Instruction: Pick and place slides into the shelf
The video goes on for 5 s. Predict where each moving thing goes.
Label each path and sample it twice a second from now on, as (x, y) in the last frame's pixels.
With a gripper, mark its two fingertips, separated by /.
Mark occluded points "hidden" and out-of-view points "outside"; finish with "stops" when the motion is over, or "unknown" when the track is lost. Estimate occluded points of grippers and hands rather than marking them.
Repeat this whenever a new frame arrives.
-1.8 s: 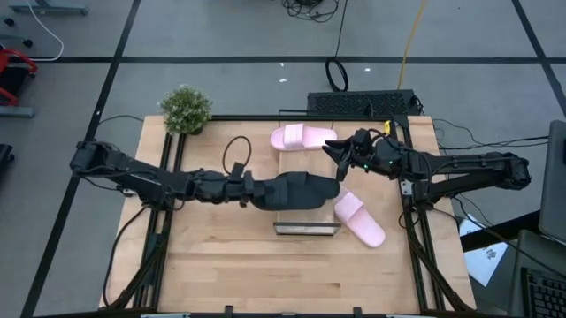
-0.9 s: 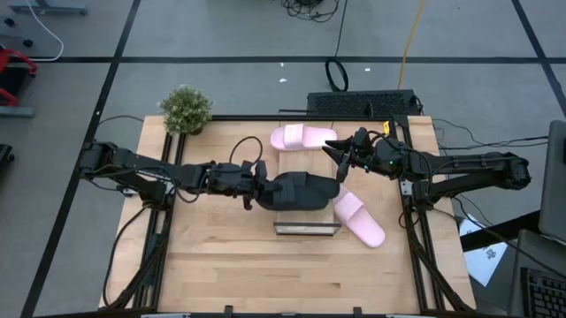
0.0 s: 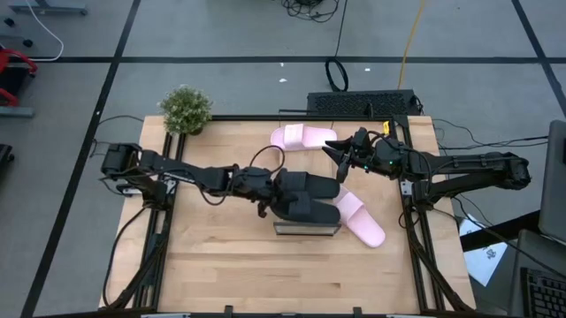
robot's left gripper: (297, 199)/(297, 199) (294, 200)/(294, 200) (296, 199)/(296, 199) (298, 200)/(298, 200) (295, 204)/(296, 203) (297, 205)/(298, 205) (295, 208)/(296, 207) (292, 211)/(293, 210) (288, 211)/(290, 209) stops

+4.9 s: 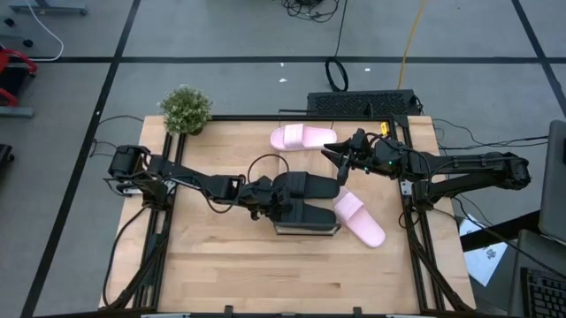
robot's left gripper: (287, 209)/(291, 206) (284, 212)/(289, 209) (284, 210)/(289, 208) (282, 210)/(287, 207) (282, 209)/(286, 207) (272, 204)/(277, 202) (240, 180)/(244, 178) (236, 179)/(241, 178) (233, 179)/(238, 178) (229, 173)/(235, 173) (227, 173)/(233, 173)
robot's right gripper: (322, 150)/(325, 146) (322, 150)/(325, 146) (322, 150)/(325, 146) (322, 150)/(325, 145) (322, 150)/(325, 146) (322, 151)/(325, 146) (331, 158)/(333, 153) (359, 186)/(362, 182) (369, 202)/(372, 200) (364, 211)/(368, 211) (363, 206)/(367, 206)

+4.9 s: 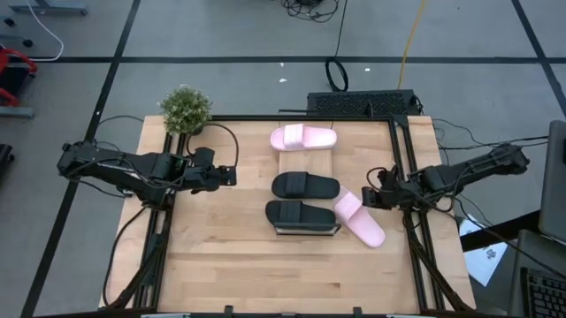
pink slide: (358, 216) (358, 216) (358, 216) (358, 216) (358, 216) (358, 216) (365, 213) (373, 208) (377, 197) (375, 170) (366, 149)
robot's right gripper: (363, 205)/(367, 206) (361, 206)/(365, 208) (355, 214)/(360, 215) (352, 212)/(356, 214) (349, 212)/(353, 214) (351, 212)/(352, 212) (360, 214)/(360, 214) (377, 205)/(377, 205) (371, 190)/(371, 190) (370, 166)/(370, 166) (369, 140)/(369, 140)

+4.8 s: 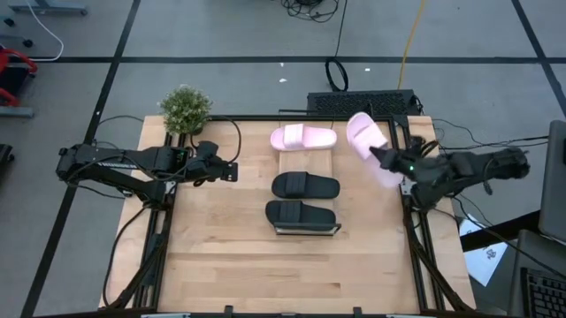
pink slide: (374, 150) (353, 148) (332, 146) (317, 146) (311, 149) (305, 152) (302, 155) (302, 157) (302, 159) (304, 159) (306, 154)
robot's right gripper: (371, 147)/(371, 147) (356, 141)/(356, 141) (325, 144)/(325, 144) (307, 142)/(307, 142) (301, 152)/(301, 152) (300, 154)/(300, 154) (299, 158)/(299, 158) (300, 161)/(300, 161) (299, 167)/(299, 167) (299, 162)/(300, 162) (300, 158)/(300, 158)

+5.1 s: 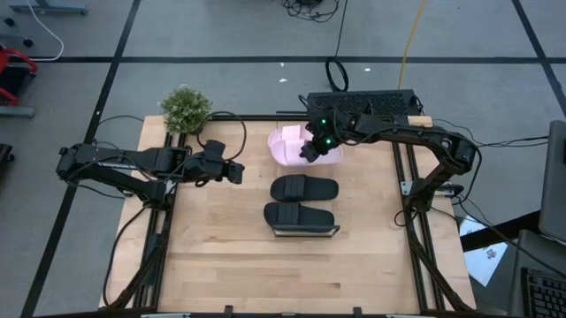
pink slide: (307, 153) (304, 159) (305, 156) (305, 160) (305, 162) (306, 163) (304, 163) stops
robot's right gripper: (300, 156)/(300, 156) (298, 162)/(298, 162) (298, 160)/(298, 160) (299, 165)/(299, 165) (299, 165)/(299, 165) (298, 165)/(298, 165) (297, 164)/(297, 164) (297, 166)/(297, 166) stops

